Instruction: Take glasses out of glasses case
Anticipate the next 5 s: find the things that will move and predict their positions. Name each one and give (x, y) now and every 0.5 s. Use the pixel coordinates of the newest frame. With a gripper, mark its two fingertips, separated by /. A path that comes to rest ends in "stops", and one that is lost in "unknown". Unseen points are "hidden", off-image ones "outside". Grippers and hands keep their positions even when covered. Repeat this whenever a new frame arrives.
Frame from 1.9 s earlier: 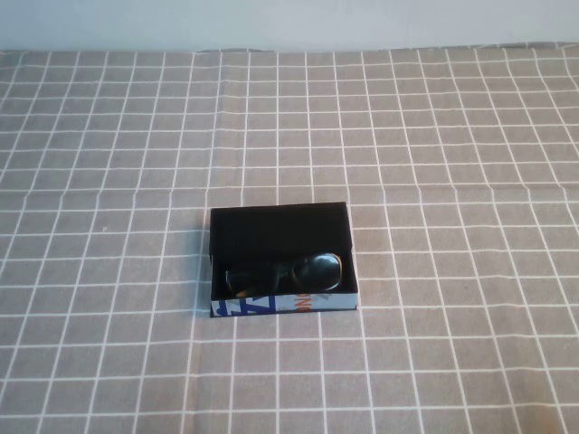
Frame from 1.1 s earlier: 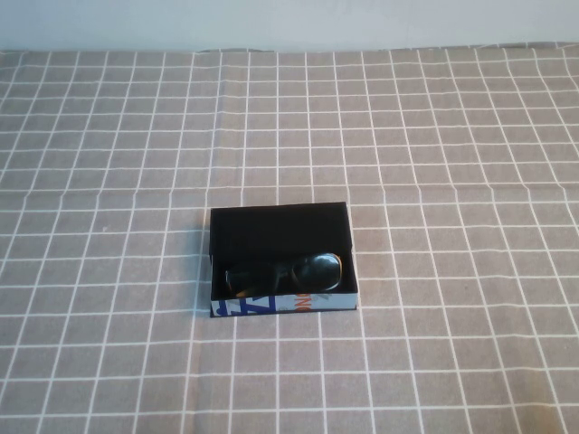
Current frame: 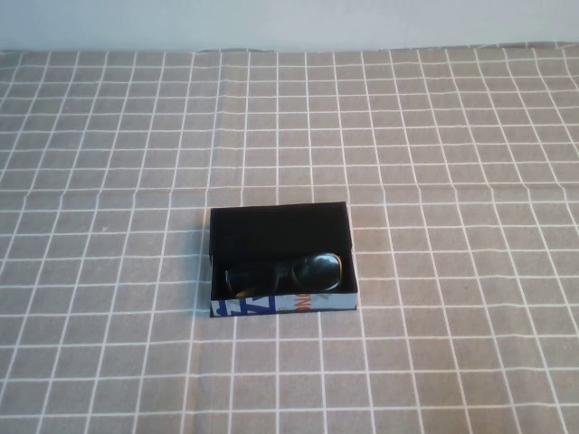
black-framed glasses: (284, 276) (284, 276) (285, 283) (286, 286) (286, 286) (286, 285) (286, 282) (286, 284) (286, 285) (286, 270) (287, 238)
robot's right gripper: outside outside (401, 187)/(401, 187) (305, 239)/(309, 227) (291, 275)/(289, 250) (289, 280)/(287, 255) (287, 283)/(284, 259) (287, 291)/(284, 267) (290, 292)/(286, 268) (287, 282)/(287, 276) (279, 232)/(279, 226)

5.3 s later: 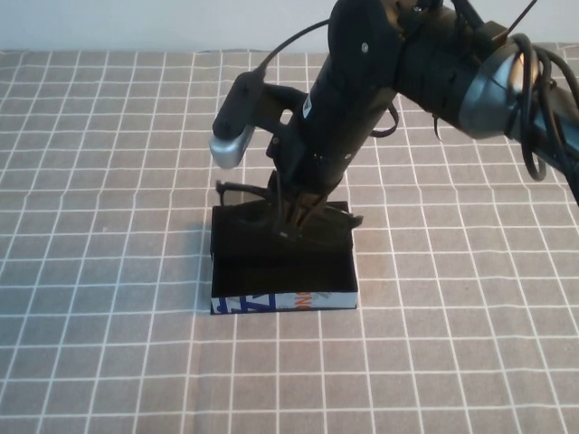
black-framed glasses: (288, 218) (349, 180) (419, 147) (459, 177) (459, 243) (447, 278) (447, 285) stops
robot's right gripper: (281, 222)/(284, 216) (338, 181)/(343, 178) (415, 137)/(420, 136) (455, 171)/(461, 170) (457, 244)/(463, 245) (444, 264)/(450, 265) (442, 275)/(464, 281) (478, 257)/(487, 257) outside outside outside

